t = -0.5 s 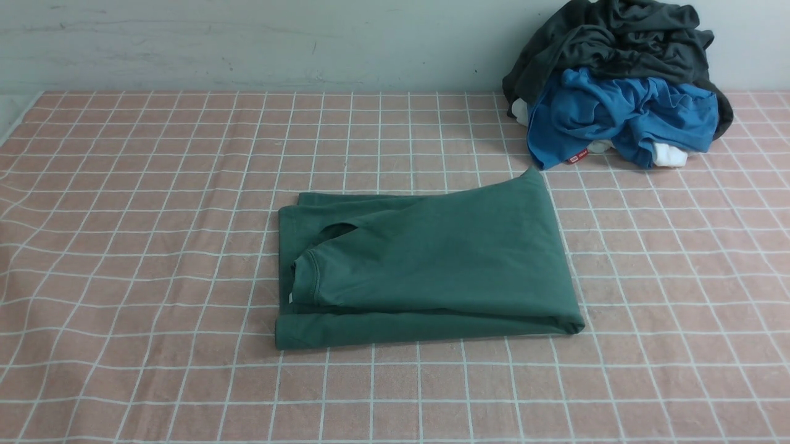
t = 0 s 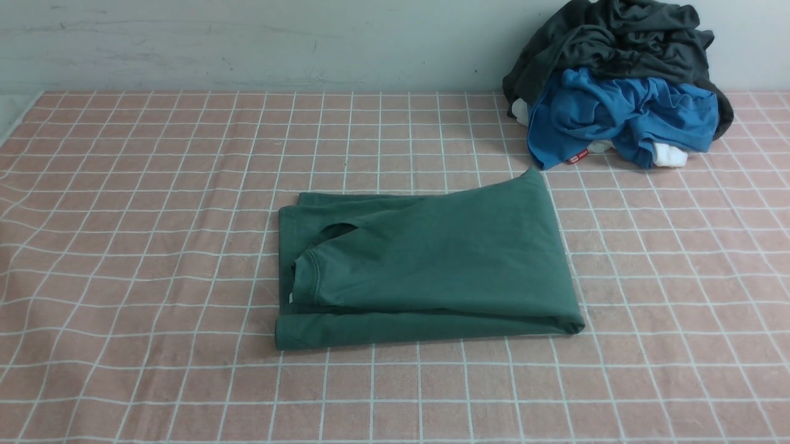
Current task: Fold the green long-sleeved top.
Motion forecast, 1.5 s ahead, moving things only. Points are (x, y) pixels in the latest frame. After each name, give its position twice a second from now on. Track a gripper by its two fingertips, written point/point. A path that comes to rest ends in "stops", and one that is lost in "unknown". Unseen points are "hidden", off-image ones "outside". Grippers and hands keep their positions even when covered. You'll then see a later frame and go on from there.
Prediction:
robot's left gripper: outside (16, 434)/(16, 434) stops

